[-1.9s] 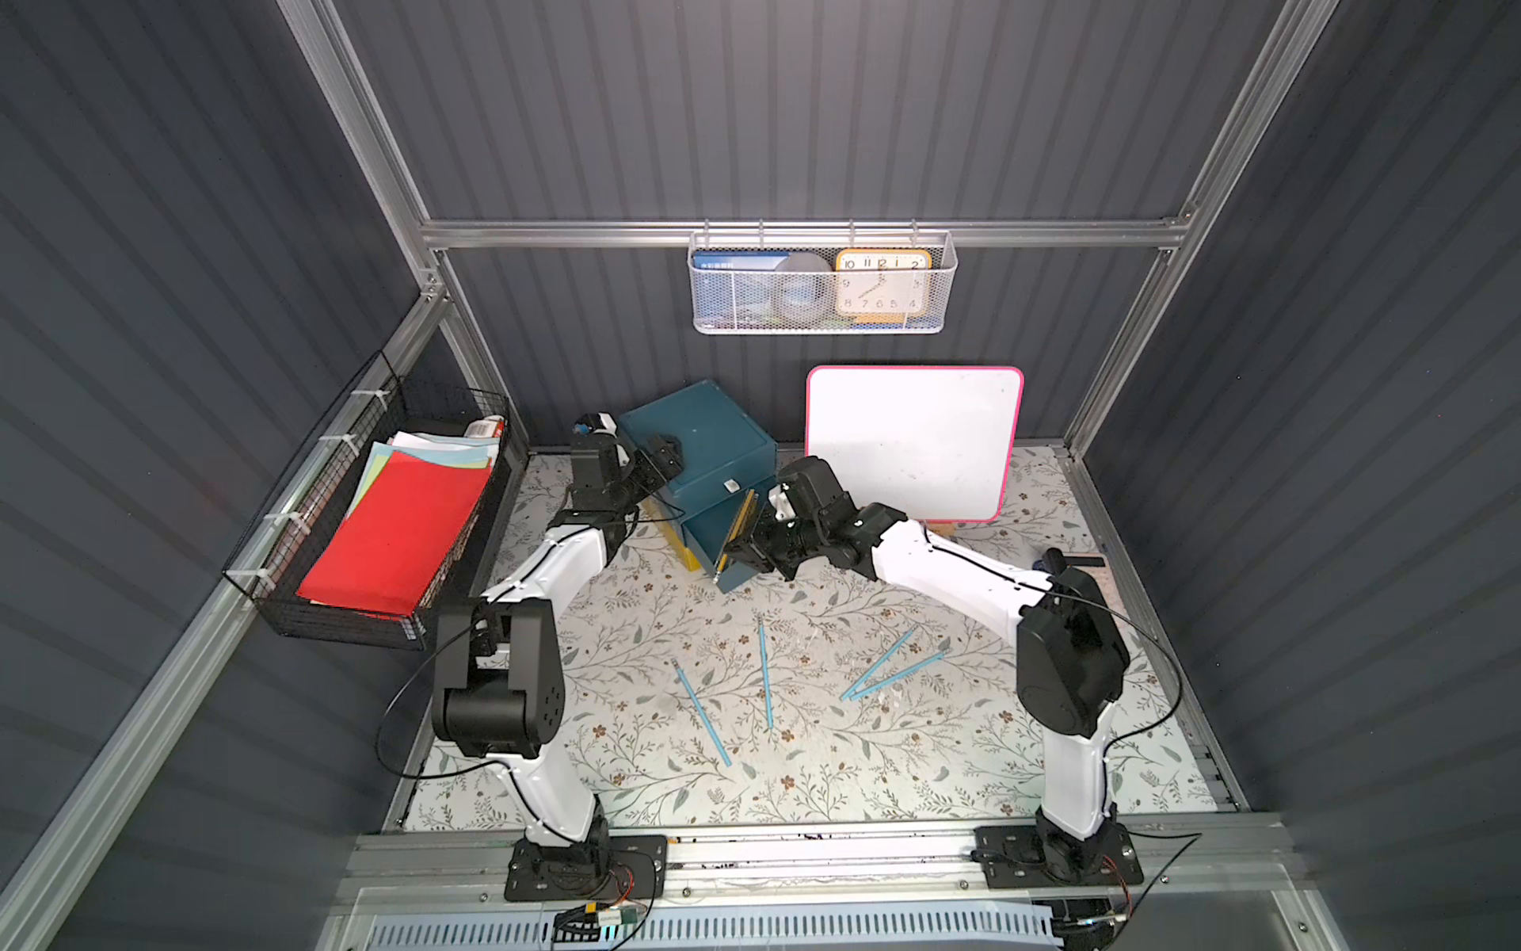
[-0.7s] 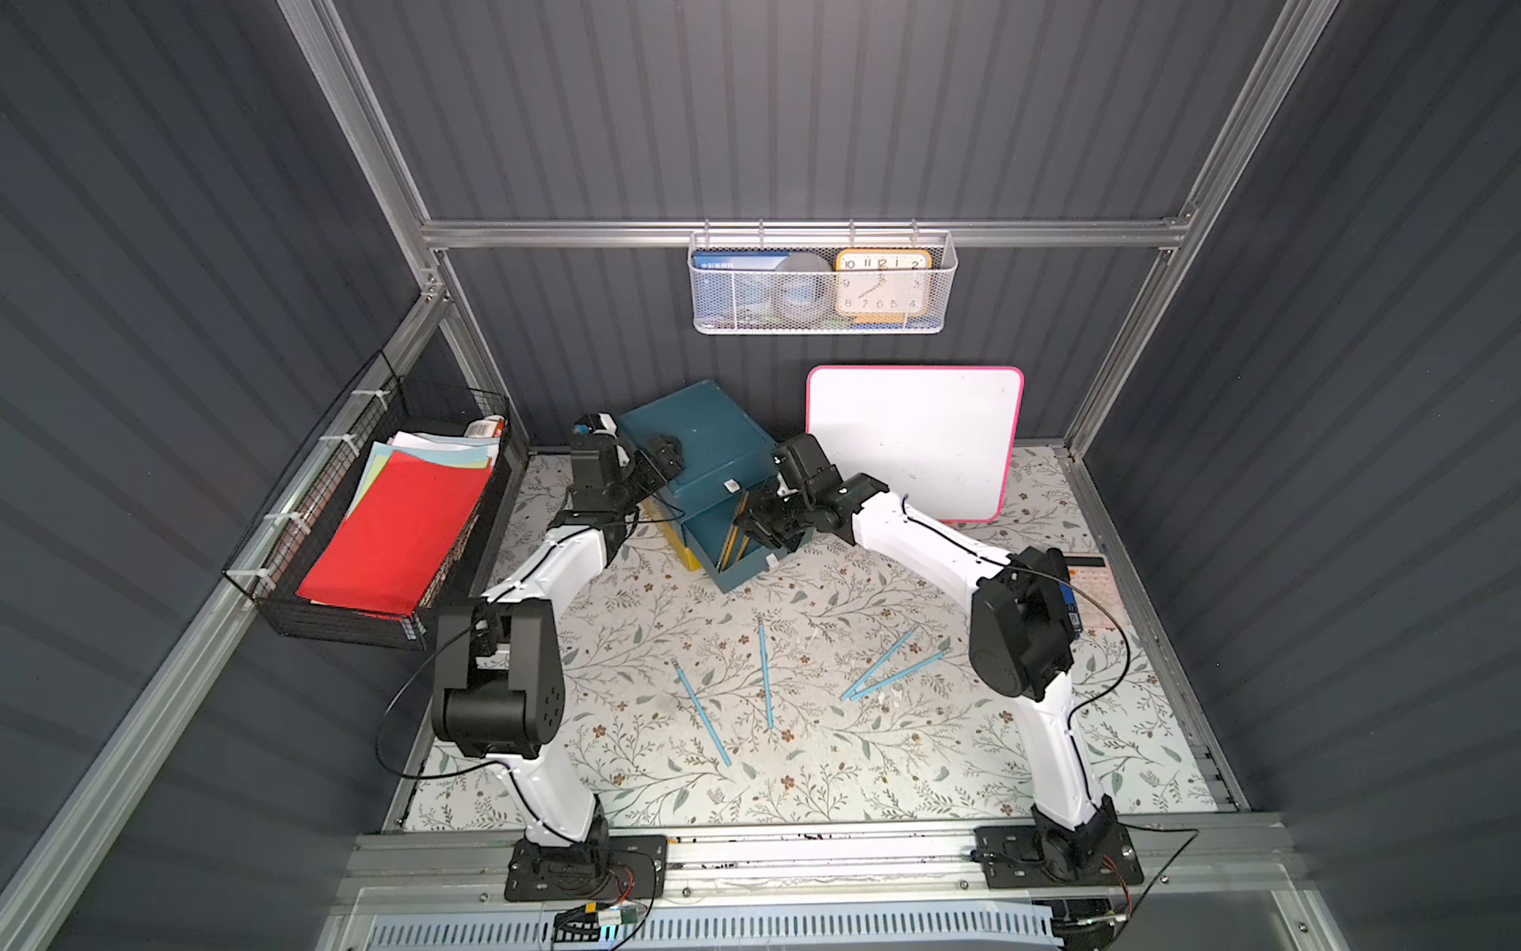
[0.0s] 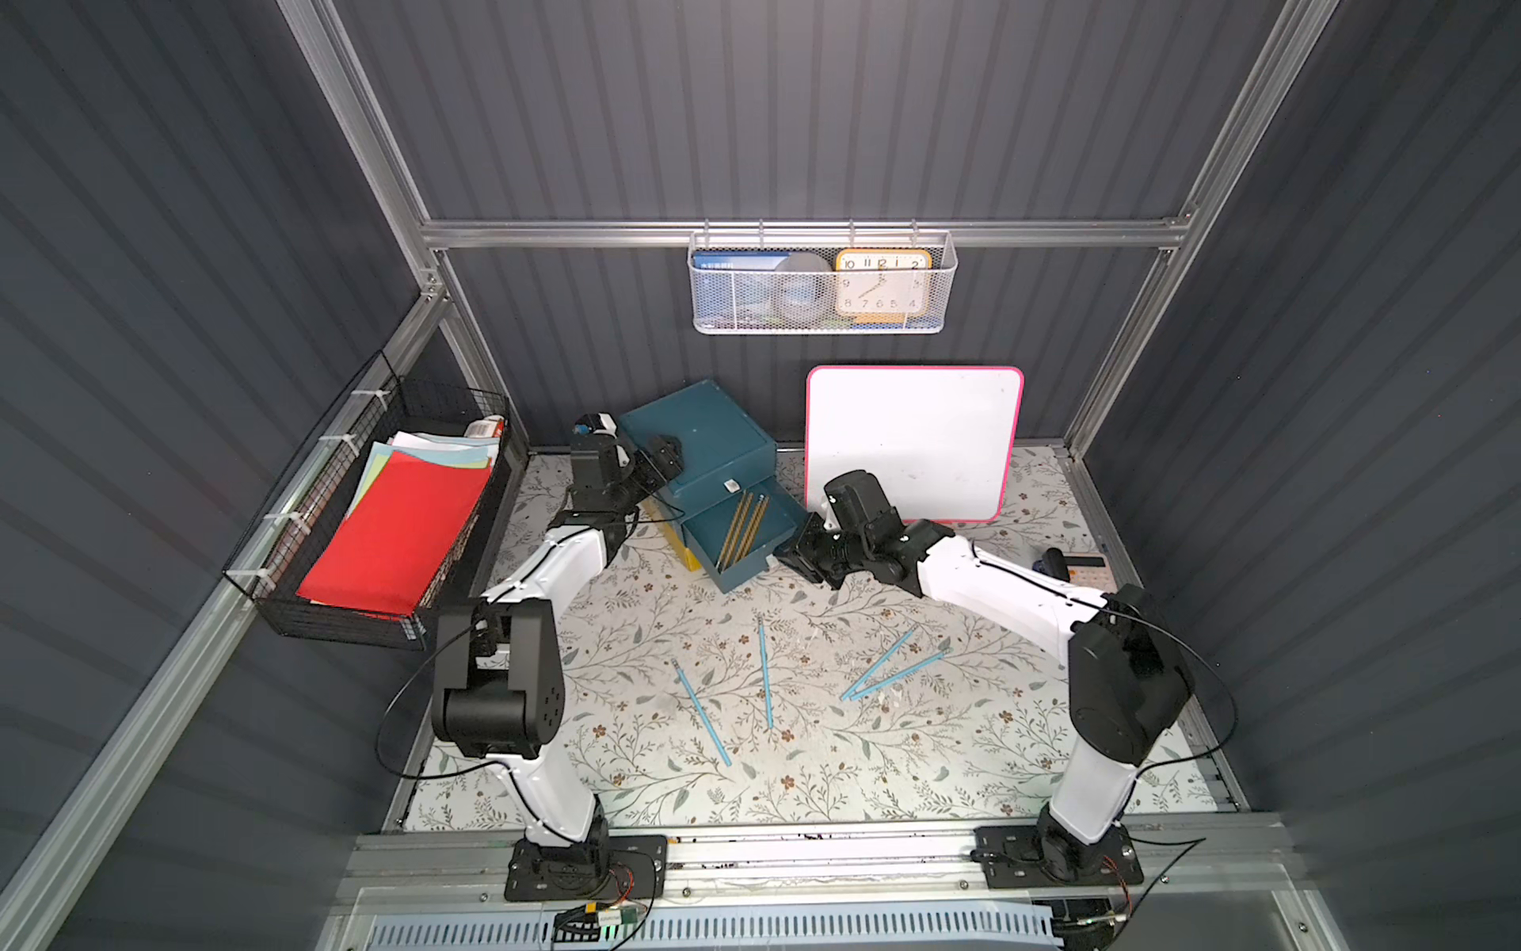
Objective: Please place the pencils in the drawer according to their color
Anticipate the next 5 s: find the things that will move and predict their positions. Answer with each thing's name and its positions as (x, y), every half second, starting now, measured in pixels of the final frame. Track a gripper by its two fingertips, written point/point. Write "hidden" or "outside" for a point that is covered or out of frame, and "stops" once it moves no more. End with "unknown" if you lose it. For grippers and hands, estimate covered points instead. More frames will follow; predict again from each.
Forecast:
teal drawer: (744, 533) (744, 533) (733, 519) (721, 507) stops
right gripper: (775, 549)/(787, 566) (777, 563)/(784, 573) (755, 532)/(762, 541) (738, 519)/(745, 528) (726, 512)/(733, 521) (738, 516)/(756, 545) (737, 518)/(758, 552) (735, 516)/(756, 554) (732, 520)/(754, 557) stops

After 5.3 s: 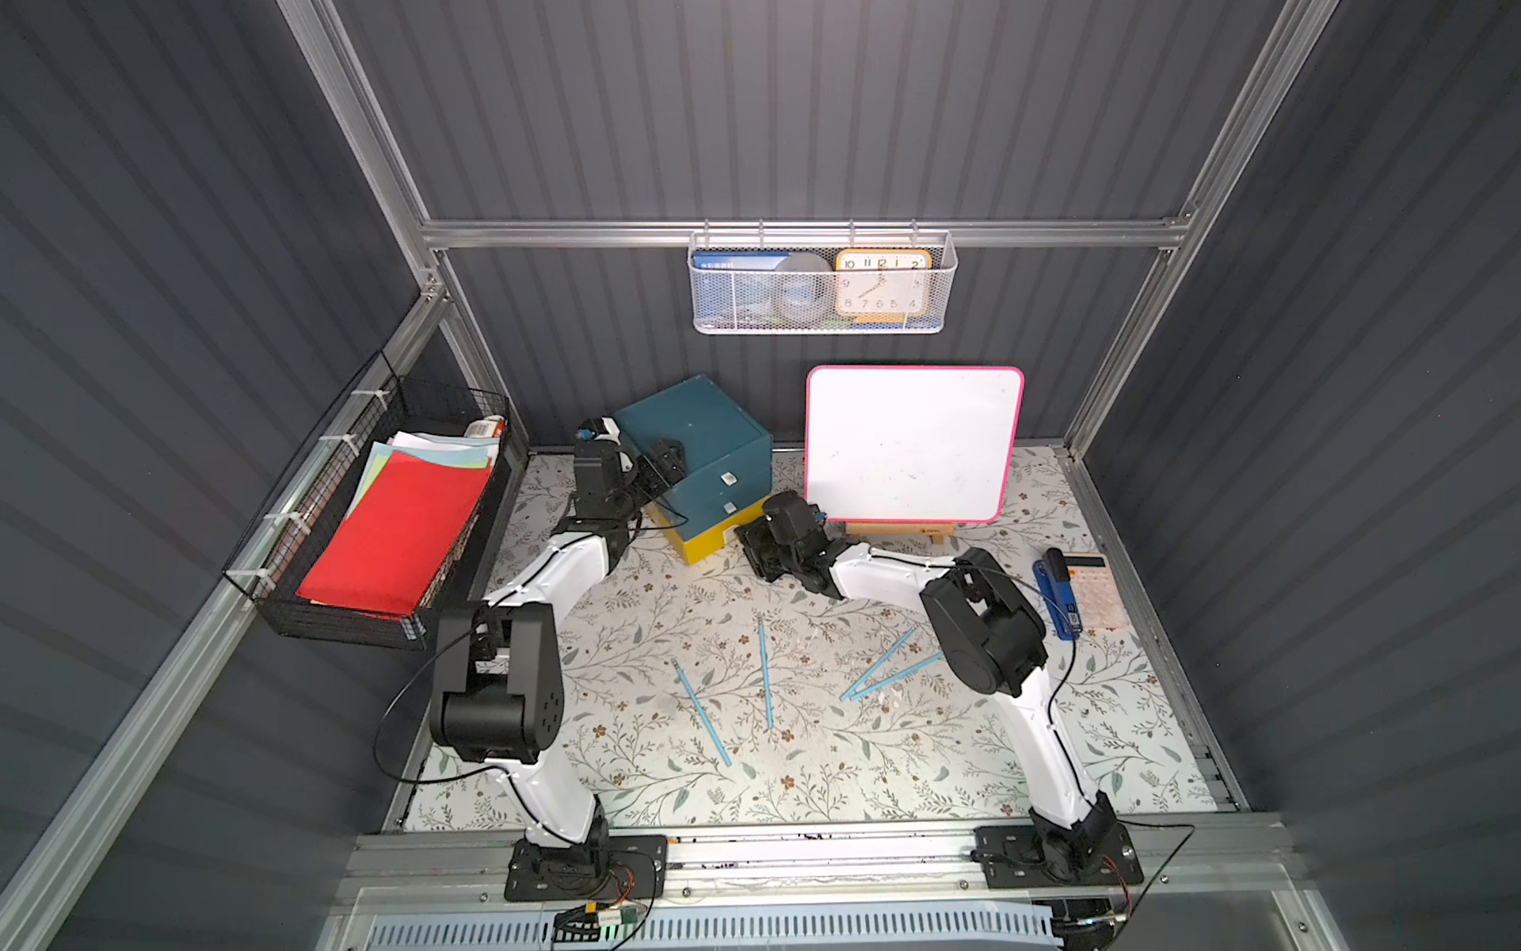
yellow drawer: (708, 530) (708, 530) (708, 530) (714, 534) (724, 542) (733, 548) (739, 554) stops
right gripper: (734, 530)/(746, 549) (731, 527)/(743, 544) (730, 527)/(739, 538) (735, 535)/(741, 542) (748, 549)/(752, 556) (760, 564)/(765, 571) (767, 576)/(774, 583) (774, 585)/(782, 596) (764, 628)/(776, 643) (756, 670)/(774, 679) (759, 684)/(779, 686)

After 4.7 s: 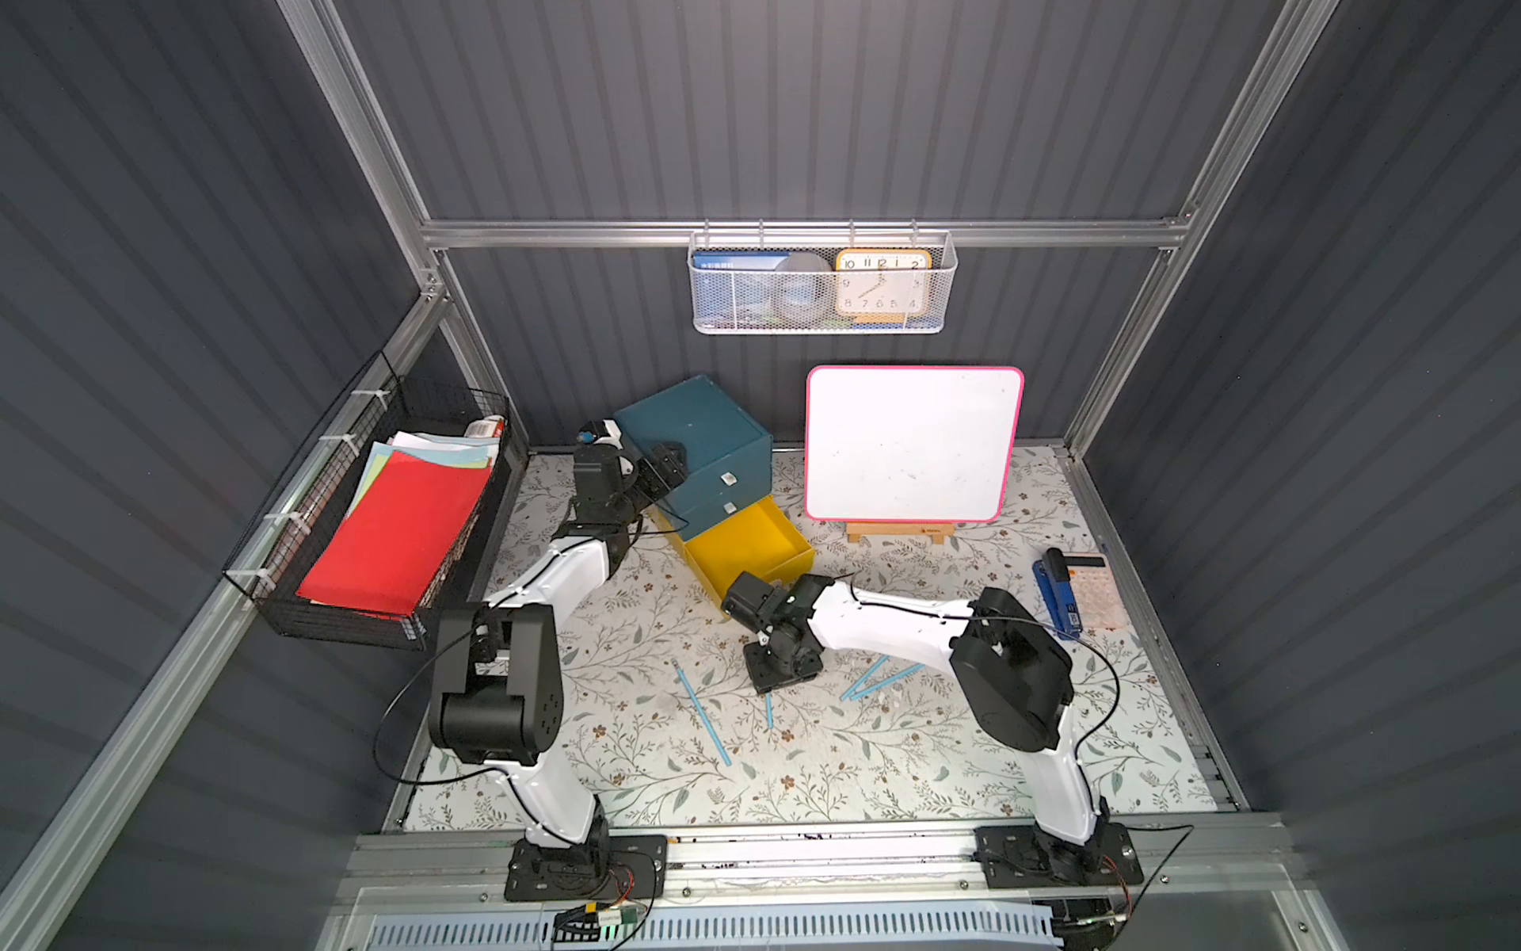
blue pencil: (765, 670) (771, 675) (777, 680) (775, 685) (775, 685) (775, 685) (777, 685) (784, 688) (783, 688) (773, 666) (751, 582)
right gripper: (756, 680)/(777, 685) (762, 686)/(781, 688) (768, 692)/(785, 691) (766, 678)/(785, 679) (760, 646)/(779, 653) (759, 676)/(779, 680) (766, 690)/(785, 689) (775, 692)/(787, 689) (776, 690)/(785, 688) (766, 666)/(776, 665) (749, 582)/(756, 587)

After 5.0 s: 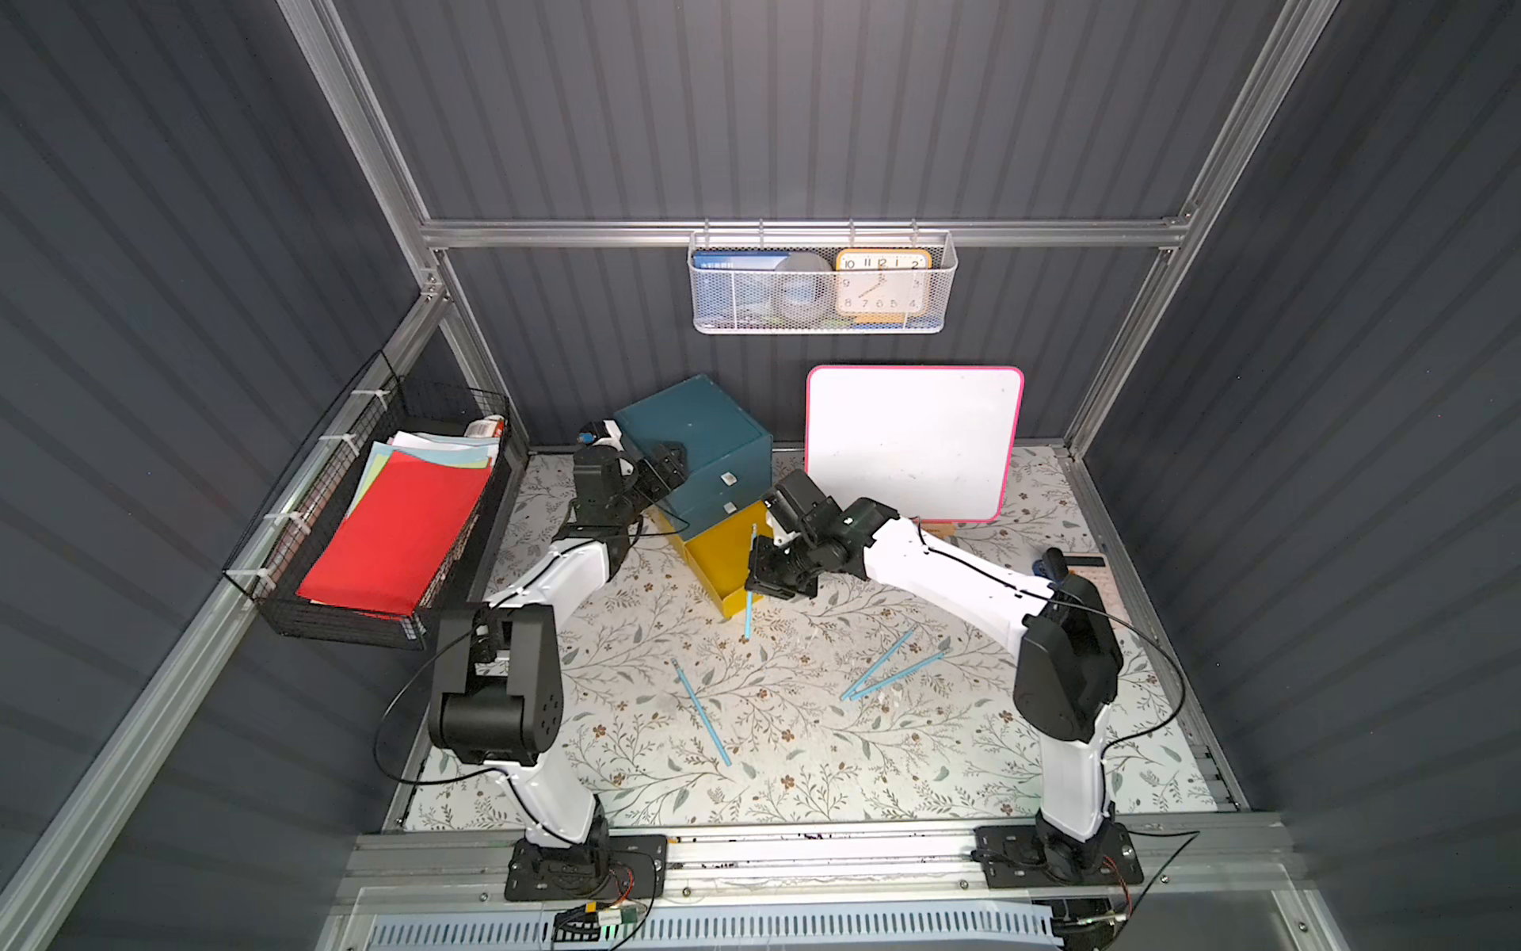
blue pencil: (703, 713) (703, 713) (703, 713) (703, 713) (703, 713) (703, 713) (703, 713) (704, 714) (712, 715) (734, 713) (745, 653)
right gripper: (749, 582)/(756, 587) (741, 561)/(749, 566) (739, 554)/(746, 559) (744, 549)/(760, 566) (723, 616)/(741, 628) (706, 679)/(726, 684) (694, 733)/(718, 725) (699, 734)/(716, 728) (709, 732)/(719, 728) (732, 730)/(741, 728) (741, 674)/(750, 674)

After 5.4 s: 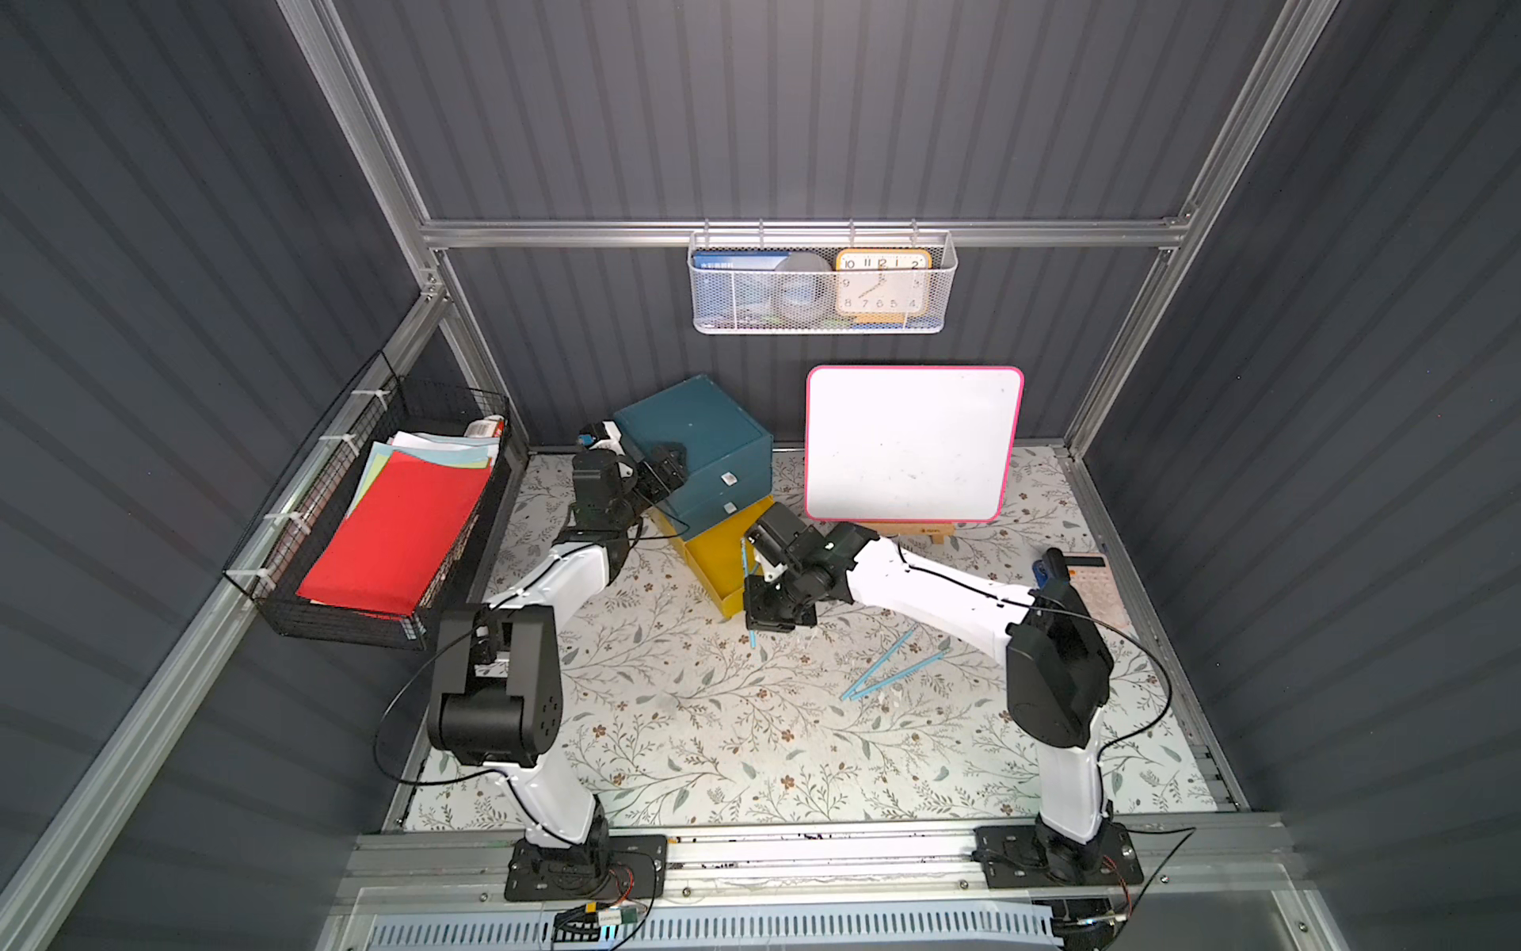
blue pencil: (751, 594) (748, 581) (745, 568) stops
right gripper: (749, 618)/(758, 621) (741, 597)/(749, 600) (734, 575)/(741, 579) (735, 564)/(746, 573) (739, 556)/(756, 571) (806, 587)/(822, 599) (855, 617)/(876, 631) (873, 632)/(894, 647) stops

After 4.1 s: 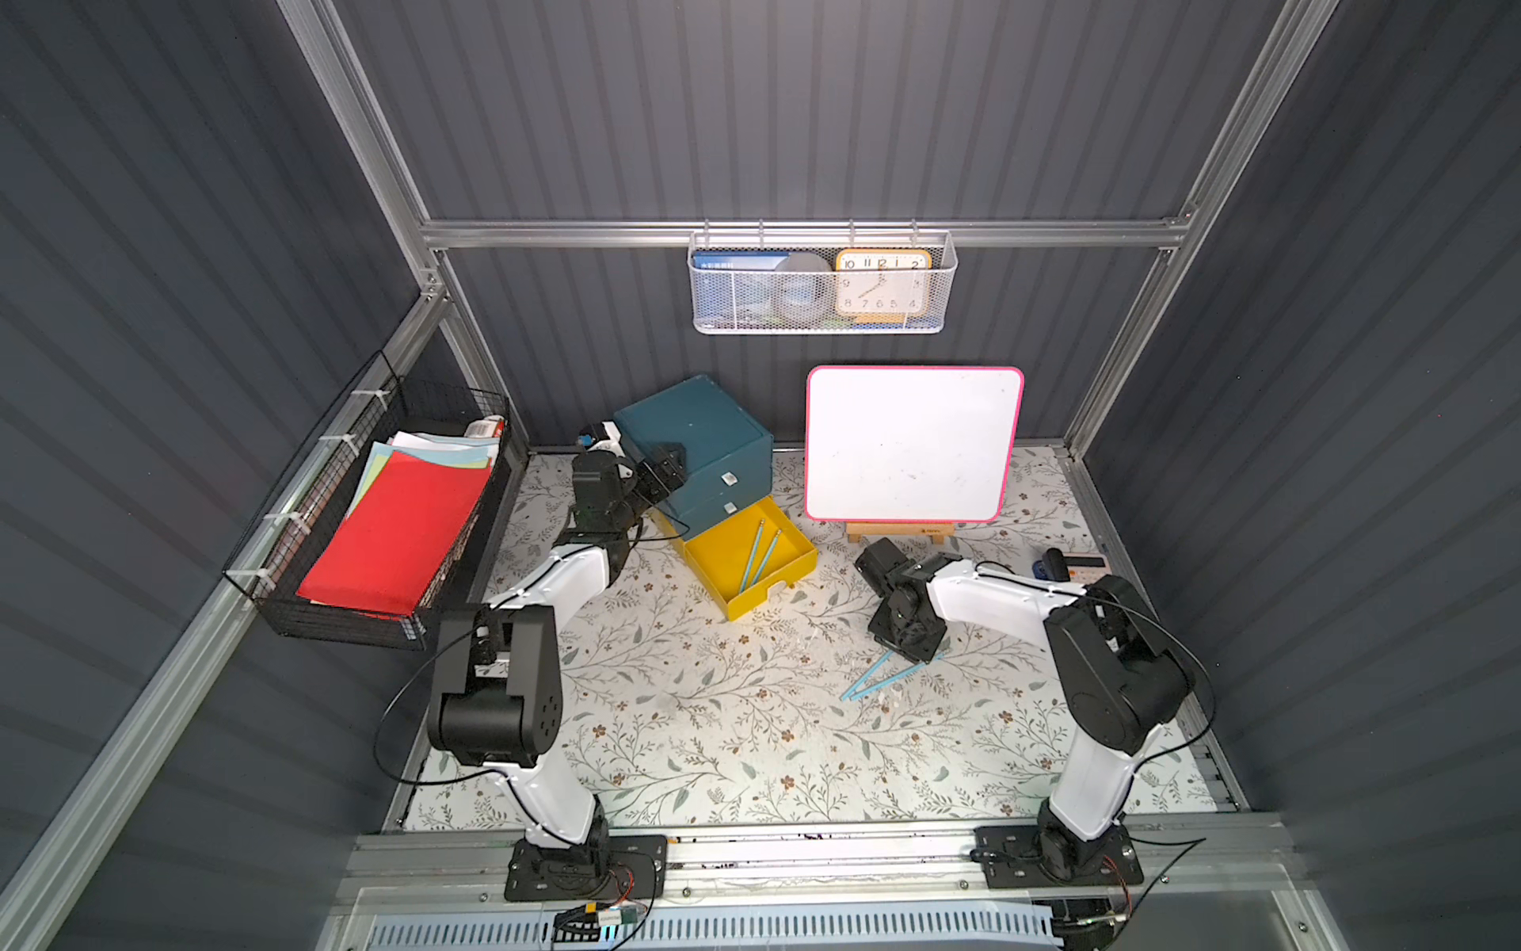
blue pencil: (879, 663) (875, 665) (871, 667) (845, 650) (803, 621) (773, 592) (755, 570) stops
right gripper: (877, 635)/(896, 649) (877, 638)/(892, 649) (877, 641)/(888, 649) (853, 621)/(861, 628) (812, 587)/(820, 594) (781, 559)/(788, 566) (760, 539)/(767, 547) (758, 538)/(766, 547) (756, 537)/(765, 547) (782, 544)/(794, 556) (808, 552)/(822, 566)

